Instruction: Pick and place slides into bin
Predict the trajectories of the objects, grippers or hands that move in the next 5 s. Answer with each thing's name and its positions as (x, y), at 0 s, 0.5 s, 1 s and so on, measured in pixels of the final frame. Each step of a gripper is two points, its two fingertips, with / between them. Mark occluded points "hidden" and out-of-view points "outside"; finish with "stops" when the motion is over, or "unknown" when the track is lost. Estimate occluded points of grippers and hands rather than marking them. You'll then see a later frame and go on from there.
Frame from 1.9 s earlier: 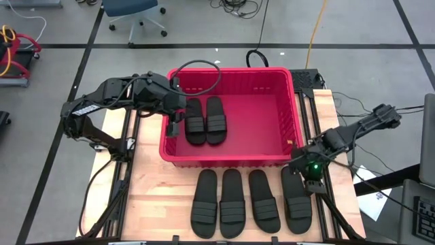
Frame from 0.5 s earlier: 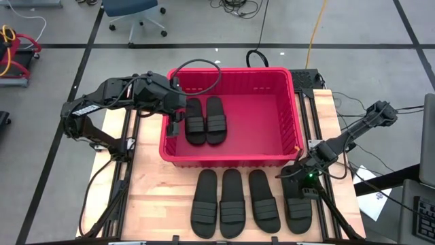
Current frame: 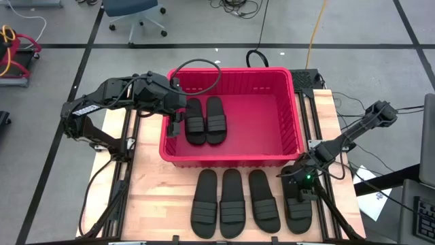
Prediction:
black slide sandal: (296, 200) (296, 200) (296, 207) (288, 191) (278, 171) (268, 144) (255, 117) (255, 112) (261, 107) (265, 102) (260, 110)
robot's right gripper: (299, 204)/(298, 201) (300, 206)/(300, 205) (301, 211)/(301, 211) (307, 210)/(307, 210) (303, 192)/(303, 192) (278, 146)/(278, 146) (257, 116)/(257, 116) (255, 110)/(255, 110) (263, 114)/(263, 114) (267, 112)/(267, 112) (263, 120)/(263, 120)

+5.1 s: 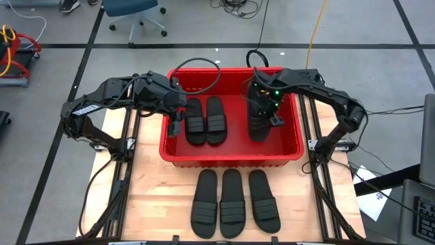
black slide sandal: (258, 112) (259, 121) (260, 125) (260, 127) (260, 130) stops
robot's right gripper: (262, 120)/(262, 120) (263, 126)/(263, 126) (262, 128)/(262, 128) (263, 129)/(262, 126) (266, 123)/(265, 117) (272, 132)/(270, 125) (289, 174)/(283, 167) (285, 195)/(280, 189) (289, 192)/(283, 186) (301, 207)/(294, 202) (289, 193)/(287, 191)

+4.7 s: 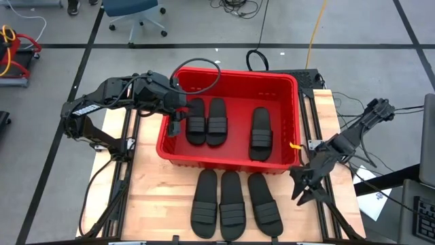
robot's right gripper: (298, 205)/(294, 200) (286, 188)/(285, 187) (282, 191)/(282, 191) (280, 205)/(280, 205) (280, 208)/(280, 208) (273, 206)/(272, 205) (269, 205)/(267, 198) (271, 209)/(269, 202) (273, 214)/(270, 209) (272, 215)/(269, 209) (267, 218)/(266, 214)

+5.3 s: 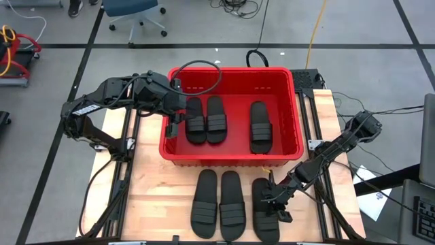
black slide sandal: (265, 211) (264, 207) (269, 201) (261, 165) (253, 129) (246, 108) (241, 112) (239, 118) (239, 119) (239, 120) (239, 123)
robot's right gripper: (266, 216)/(266, 216) (268, 214)/(268, 214) (277, 207)/(277, 207) (272, 168)/(272, 168) (258, 117)/(258, 117) (246, 109)/(246, 109) (243, 118)/(243, 118) (242, 123)/(242, 123) (242, 123)/(242, 123) (242, 123)/(242, 120) (242, 121)/(241, 113)

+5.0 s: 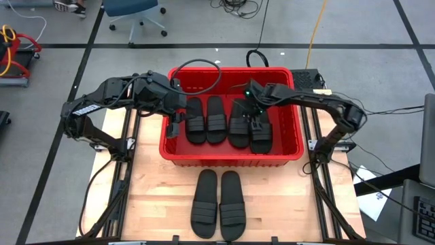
robot's left gripper: (195, 110)/(195, 116) (192, 118)/(192, 124) (188, 152)/(186, 158) (188, 190)/(186, 195) (193, 196)/(191, 201) (195, 198)/(194, 203) (197, 200)/(196, 205) (196, 209)/(195, 214) (196, 212)/(195, 217) (195, 214)/(195, 215) (194, 215)/(194, 216)
robot's right gripper: (242, 121)/(241, 113) (251, 125)/(250, 119) (264, 147)/(264, 147) (265, 155)/(265, 155) stops

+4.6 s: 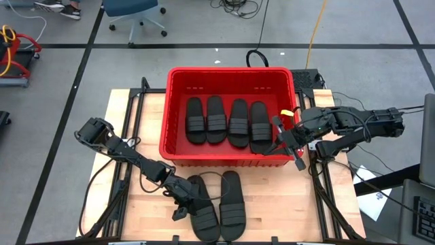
black slide sandal: (202, 209) (197, 207) (191, 197) (186, 177) (191, 137) (198, 116) (201, 116) (200, 121) (209, 124) (216, 125) (216, 124)
robot's left gripper: (195, 214)/(195, 215) (193, 215)/(193, 215) (183, 208)/(183, 208) (177, 183)/(177, 183) (182, 144)/(182, 144) (192, 121)/(192, 121) (193, 122)/(193, 122) (191, 129)/(191, 129) (203, 131)/(203, 131) (209, 128)/(209, 128) (208, 125)/(208, 125)

